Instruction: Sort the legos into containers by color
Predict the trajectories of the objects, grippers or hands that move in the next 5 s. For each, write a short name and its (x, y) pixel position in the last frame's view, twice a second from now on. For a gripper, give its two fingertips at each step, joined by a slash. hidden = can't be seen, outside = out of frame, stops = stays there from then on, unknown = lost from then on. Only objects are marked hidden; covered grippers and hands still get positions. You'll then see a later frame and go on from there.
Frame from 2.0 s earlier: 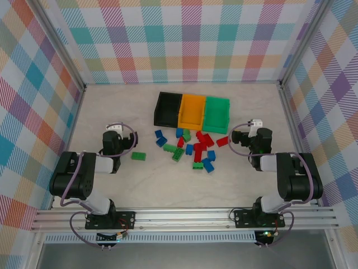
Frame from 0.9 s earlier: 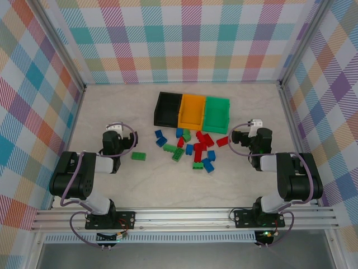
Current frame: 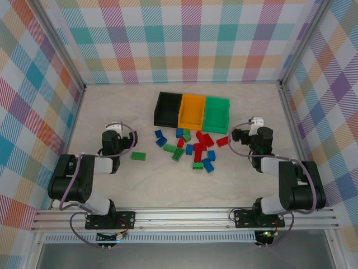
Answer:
blue square brick: (161, 141) (161, 141) (161, 141) (161, 143) (160, 146) (161, 141) (167, 125) (172, 110) stops
robot's left gripper: (114, 133)/(133, 132) (109, 125)/(128, 120) (149, 143)/(166, 139) (151, 144)/(167, 142) (157, 142)/(165, 142) (158, 141)/(164, 141) (164, 113)/(169, 113) (161, 106)/(171, 105) (154, 119)/(164, 119) (141, 126)/(152, 125) (132, 135)/(143, 134)
robot's right gripper: (237, 127)/(255, 127) (239, 119)/(256, 123) (231, 131)/(248, 136) (230, 135)/(247, 141) (229, 134)/(245, 140) (228, 134)/(244, 140) (228, 134)/(244, 140) (229, 132)/(245, 138) (229, 132)/(245, 139) (226, 133)/(242, 139) (215, 140)/(227, 144)

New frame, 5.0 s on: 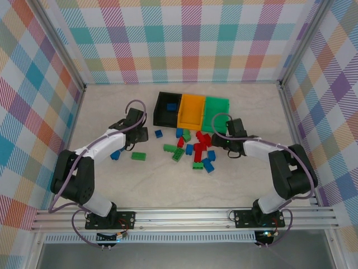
red brick: (223, 141) (223, 141) hidden hidden (212, 115) (215, 113) stops
robot's left gripper: (132, 135)/(143, 134) (136, 138)/(146, 136) (140, 138)/(150, 137) (139, 138)/(149, 137) (135, 138)/(146, 136) (134, 139)/(145, 137) (134, 139)/(145, 137) (134, 139)/(144, 137) (133, 140)/(144, 138) (132, 139)/(143, 137) (131, 138)/(142, 135)
robot's right gripper: (215, 140)/(228, 144) (218, 139)/(231, 142) (221, 143)/(227, 145) (222, 127)/(228, 129) (209, 118)/(220, 119) (207, 150)/(218, 150) (204, 154)/(215, 154) (192, 153)/(202, 152) (195, 156)/(205, 156) (184, 146)/(193, 145) (186, 148)/(194, 147)

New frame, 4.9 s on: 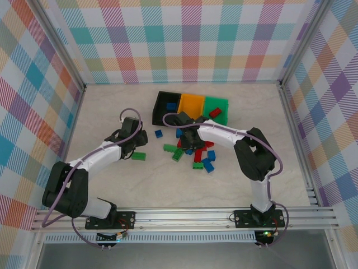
green brick: (170, 148) (169, 148) (169, 148) (169, 148) (169, 148) (173, 145) (180, 128) hidden hidden (191, 108) (191, 108)
red brick: hidden hidden (200, 137) hidden hidden hidden (200, 137) (200, 137) (201, 137) (201, 137) (205, 126)
robot's right gripper: (186, 148)/(194, 147) (183, 150)/(192, 149) (178, 141)/(188, 140) (172, 145)/(182, 143) (165, 150)/(173, 146) (168, 147)/(171, 146) (184, 114)/(188, 114) (185, 129)/(195, 128) (196, 137)/(204, 136) (197, 137)/(203, 136) (199, 134)/(202, 133)

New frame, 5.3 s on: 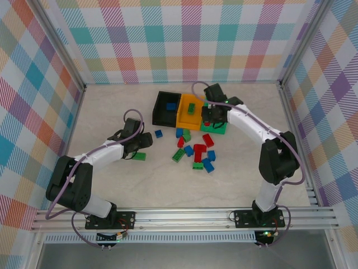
red brick: (207, 120) hidden (220, 119) stops
red brick: (181, 142) (181, 142) (181, 142) hidden hidden hidden (210, 123) stops
robot's left gripper: (138, 141)/(148, 139) (157, 142)/(166, 142) (174, 138)/(183, 139) (176, 143)/(181, 145) (181, 132)/(185, 132) (202, 108)/(207, 108) (200, 114)/(211, 113) (183, 128)/(194, 128) (177, 138)/(189, 138) (182, 145)/(193, 147) (188, 145)/(199, 147)
robot's right gripper: (206, 117)/(210, 118) (208, 123)/(217, 124) (215, 135)/(223, 136) (214, 143)/(222, 143) (216, 143)/(224, 143) (225, 141)/(233, 143) (215, 145)/(222, 146) (206, 141)/(214, 142) (205, 143)/(209, 143) (209, 140)/(213, 140) (210, 117)/(219, 118)

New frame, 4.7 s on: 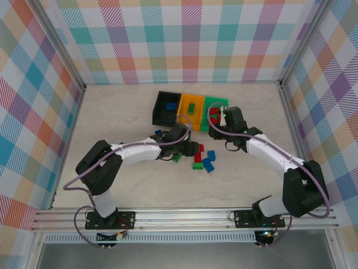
red brick: (198, 156) (198, 156) (198, 157) (198, 158) hidden hidden hidden (213, 120) stops
robot's left gripper: (185, 146)/(196, 148) (188, 148)/(199, 151) (191, 151)/(202, 155) (194, 154)/(204, 159) (193, 155)/(200, 158) (195, 154)/(199, 155) (208, 117)/(212, 118) (207, 107)/(219, 110) (193, 131)/(206, 136) (190, 143)/(203, 148) (192, 144)/(204, 150)
robot's right gripper: (211, 130)/(216, 130) (210, 122)/(220, 123) (216, 136)/(226, 137) (215, 135)/(225, 135) (215, 134)/(225, 135) (216, 136)/(225, 137) (223, 134)/(234, 136) stops

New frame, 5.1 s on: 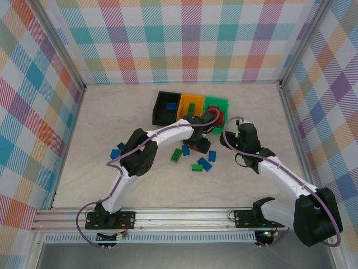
red brick: (197, 147) (197, 147) hidden hidden (202, 142) (196, 159) (194, 157) (190, 154) (189, 152) stops
long blue brick: (205, 164) (205, 164) (205, 164) (205, 164) (205, 164) (205, 164) (203, 163) (200, 159) (210, 167) stops
robot's left gripper: (191, 144)/(203, 150) (192, 145)/(202, 150) (198, 132)/(209, 137) (209, 101)/(224, 105) (190, 118)/(206, 123) (169, 137)/(185, 141) (163, 137)/(180, 140) (148, 136)/(165, 137) (141, 141)/(157, 140) stops
robot's right gripper: (224, 135)/(234, 137) (224, 135)/(234, 137) (224, 136)/(234, 138) (225, 136)/(235, 138) (223, 137)/(233, 139) (207, 147)/(217, 148) (191, 159)/(202, 158) (186, 154)/(197, 154) (196, 162)/(207, 161) (185, 151)/(197, 150) (183, 156)/(198, 154)

